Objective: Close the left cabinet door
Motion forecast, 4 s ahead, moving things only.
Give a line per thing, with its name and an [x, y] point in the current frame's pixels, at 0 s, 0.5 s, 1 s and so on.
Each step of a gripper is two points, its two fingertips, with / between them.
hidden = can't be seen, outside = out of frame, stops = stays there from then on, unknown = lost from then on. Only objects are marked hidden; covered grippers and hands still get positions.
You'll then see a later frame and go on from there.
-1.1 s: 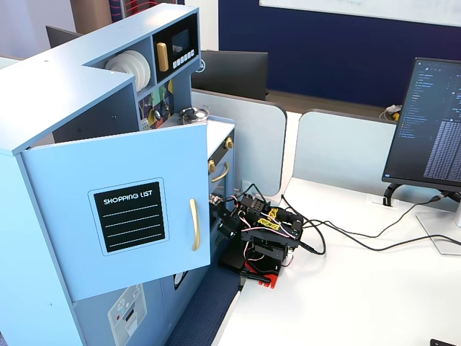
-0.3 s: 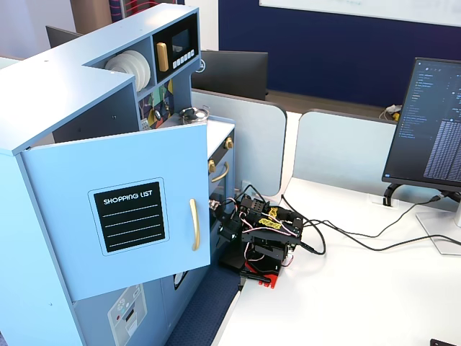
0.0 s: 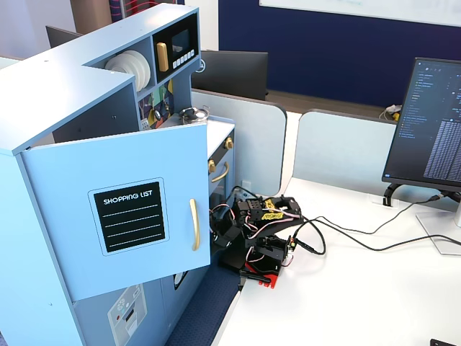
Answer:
blue cabinet door with shopping list: [126, 208] [126, 208] [127, 210] [127, 210] [123, 205] [107, 192] [94, 186] stops
black robot gripper: [205, 255]/[210, 260] [208, 292]/[217, 296] [212, 301]/[223, 306] [216, 305]/[226, 310] [193, 295]/[202, 301] [146, 253]/[150, 262] [149, 229]/[152, 237] [188, 234]/[191, 242] [210, 235]/[215, 243]

